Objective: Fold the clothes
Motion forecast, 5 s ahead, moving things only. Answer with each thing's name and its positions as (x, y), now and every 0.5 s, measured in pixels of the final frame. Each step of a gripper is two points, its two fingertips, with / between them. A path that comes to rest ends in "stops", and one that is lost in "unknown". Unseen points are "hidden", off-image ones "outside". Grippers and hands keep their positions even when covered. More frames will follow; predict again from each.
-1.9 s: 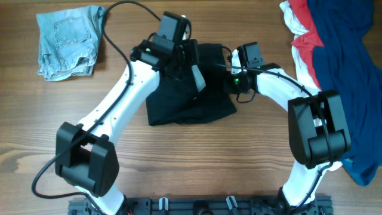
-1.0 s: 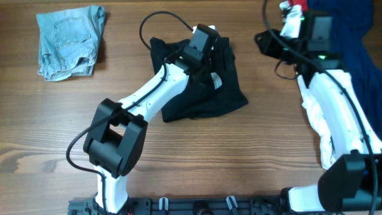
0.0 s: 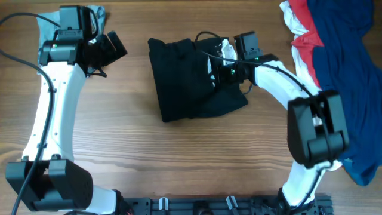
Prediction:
robot's left gripper: (93, 64)/(121, 48) (35, 82)/(55, 56) (37, 81)/(56, 55) (37, 81)/(56, 56) (37, 81)/(56, 56) (39, 83)/(58, 57) (40, 84)/(59, 58) stops
robot's right gripper: (208, 77)/(208, 77) (171, 81)/(171, 81) (183, 60)/(183, 60) (132, 109)/(133, 109) (173, 81)/(174, 81) (184, 66)/(207, 66) (180, 76)/(195, 77) (203, 55)/(204, 55) (178, 73)/(204, 66) (184, 85)/(210, 81) (194, 84)/(194, 84)

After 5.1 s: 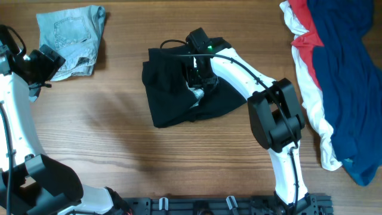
black shorts: (192, 84) (232, 66) (224, 68) (178, 81) (183, 85) (178, 88) (177, 88) (178, 88) (180, 87) (178, 87) (172, 88)
robot's left gripper: (40, 85)/(61, 60) (40, 86)/(61, 61) (40, 86)/(61, 61) (40, 86)/(61, 61) (38, 86)/(60, 61) (73, 98)/(95, 78) (116, 121)/(138, 106) (118, 121)/(134, 110) (110, 95)/(110, 95) (122, 105)/(132, 98) (129, 113)/(132, 111)
robot's right gripper: (195, 85)/(195, 85) (230, 48)/(231, 48) (184, 62)/(184, 62) (138, 72)/(139, 72) (122, 137)/(147, 118) (185, 58)/(214, 53) (197, 56)/(225, 51) (199, 55)/(226, 50) (212, 64)/(213, 64) (220, 70)/(223, 70) (219, 70)/(224, 70)

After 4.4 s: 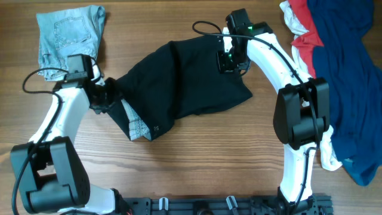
black shorts: (180, 87) (173, 88) (167, 88) (162, 89) (162, 89) (162, 89) (174, 84) (179, 84) (181, 88) (182, 91) (158, 88)
robot's left gripper: (116, 101)/(125, 93) (127, 116)/(135, 111) (123, 115)/(123, 115) (84, 114)/(93, 104) (80, 121)/(99, 101) (88, 120)/(107, 102) (89, 120)/(107, 102) (105, 107)/(125, 92) (122, 91)/(137, 83) (119, 104)/(119, 104) (93, 67)/(93, 67)
robot's right gripper: (221, 70)/(223, 70) (219, 70)/(224, 70) (219, 70)/(224, 70) (215, 74)/(221, 74) (232, 75)/(232, 75) (221, 73)/(234, 73) (224, 73)/(225, 73) (253, 67)/(254, 67) (252, 68)/(256, 70) (241, 72)/(253, 74) (216, 79)/(216, 79)

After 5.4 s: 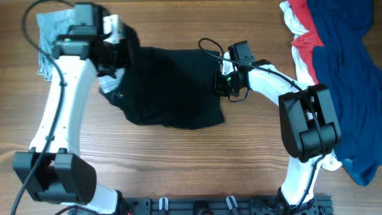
black shorts: (166, 85) (186, 85) (191, 90) (187, 89) (184, 88) (182, 87) (182, 87) (177, 85) (168, 82) (153, 77) (130, 54)
robot's left gripper: (127, 57)/(127, 57) (188, 63)/(188, 63) (180, 66)/(207, 59) (148, 72)/(176, 66) (93, 74)/(119, 61) (110, 69)/(136, 60) (191, 90)/(215, 103) (194, 98)/(217, 111) (205, 99)/(206, 100) (166, 79)/(167, 79) (142, 54)/(143, 54)
robot's right gripper: (209, 90)/(209, 90) (209, 91)/(209, 91) (244, 47)/(250, 52) (245, 77)/(251, 80) (196, 108)/(199, 107) (221, 60)/(245, 66) (269, 55)/(291, 69) stops

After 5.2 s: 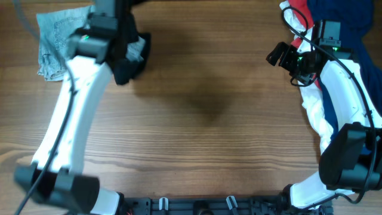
black shorts: (124, 42) (72, 41) (77, 41) (73, 37) stops
robot's left gripper: (117, 25)/(119, 25) (32, 20)/(32, 19) (49, 27)/(49, 25) (50, 6)/outside (48, 19)/(73, 4) (38, 42)/(61, 29) outside outside stops
robot's right gripper: (268, 58)/(291, 71) (268, 59)/(291, 72) (268, 60)/(291, 74) (268, 60)/(291, 74) (269, 58)/(291, 72) (269, 58)/(293, 70) (289, 35)/(323, 35) (293, 86)/(333, 80) (284, 94)/(323, 86) (269, 112)/(301, 105) (269, 112)/(301, 107)

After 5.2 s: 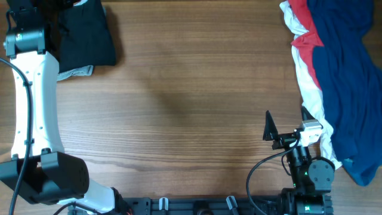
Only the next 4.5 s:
robot's left gripper: outside (40, 19)/(77, 7) (15, 58)/(60, 44) (79, 109)/(109, 103) (79, 112)/(109, 107) (80, 112)/(109, 107) (87, 118)/(114, 111) stops

